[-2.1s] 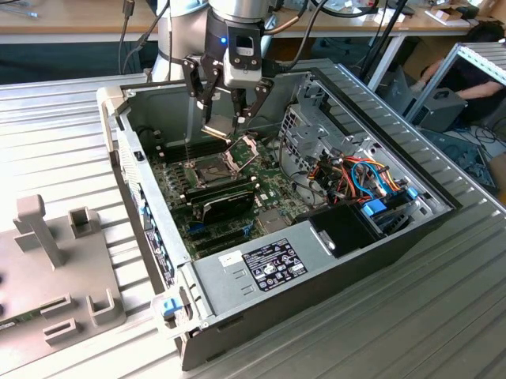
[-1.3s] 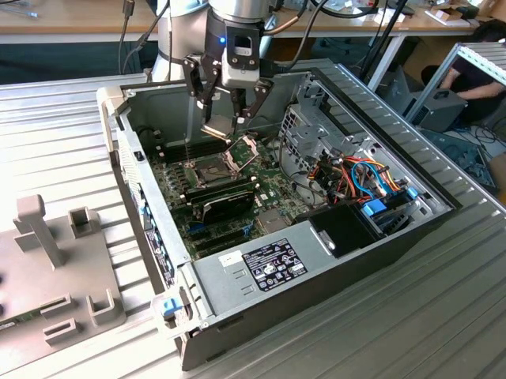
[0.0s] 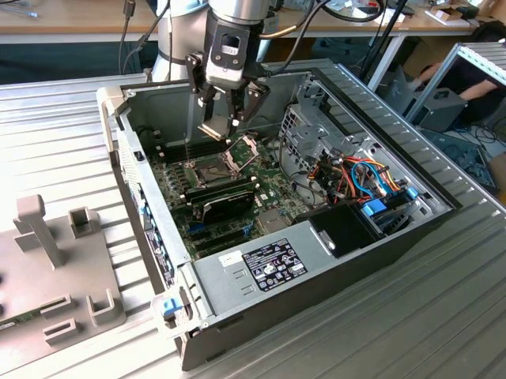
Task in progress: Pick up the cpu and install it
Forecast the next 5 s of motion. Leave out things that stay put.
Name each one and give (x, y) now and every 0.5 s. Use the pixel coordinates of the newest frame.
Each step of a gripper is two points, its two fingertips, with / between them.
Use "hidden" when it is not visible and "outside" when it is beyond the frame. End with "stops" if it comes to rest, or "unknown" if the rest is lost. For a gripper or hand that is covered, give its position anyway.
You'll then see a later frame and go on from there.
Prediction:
square silver CPU: (215, 127) (214, 127) (213, 128) (212, 128) (211, 128) (210, 128) (210, 129) (210, 132) (210, 134) stops
gripper: (230, 132)/(209, 120) (228, 133)/(209, 119) (226, 134)/(209, 119) (225, 134)/(210, 119) (223, 135)/(210, 119) (222, 135)/(210, 119) (222, 136)/(211, 119) (222, 139)/(211, 123) (222, 142)/(211, 125) stops

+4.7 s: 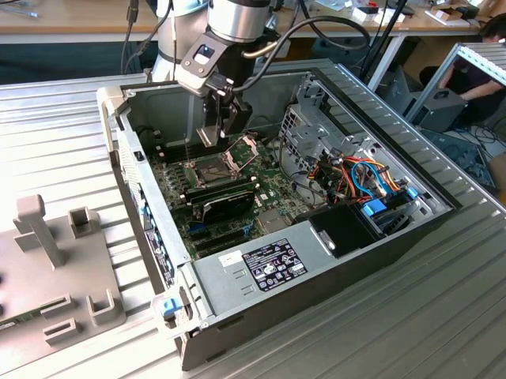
square silver CPU: (210, 136) (211, 138) (212, 141) (213, 145) (214, 148) (215, 152) (215, 155) (215, 157) stops
gripper: (222, 142)/(211, 126) (223, 144)/(212, 127) (224, 147)/(213, 131) (223, 151)/(213, 135) (226, 155)/(216, 139) (226, 158)/(216, 142) (226, 162)/(216, 146) stops

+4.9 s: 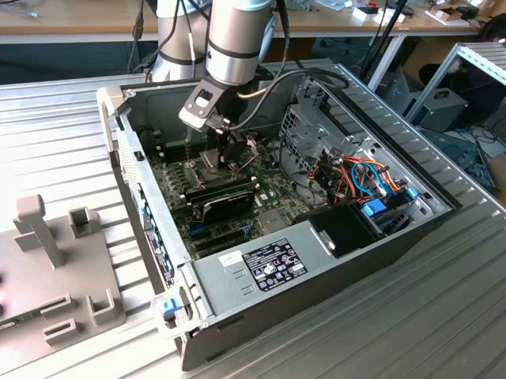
gripper: (223, 164)/(213, 148) (223, 164)/(213, 149) (222, 167)/(212, 151) (222, 169)/(212, 153) (221, 170)/(212, 154) stops

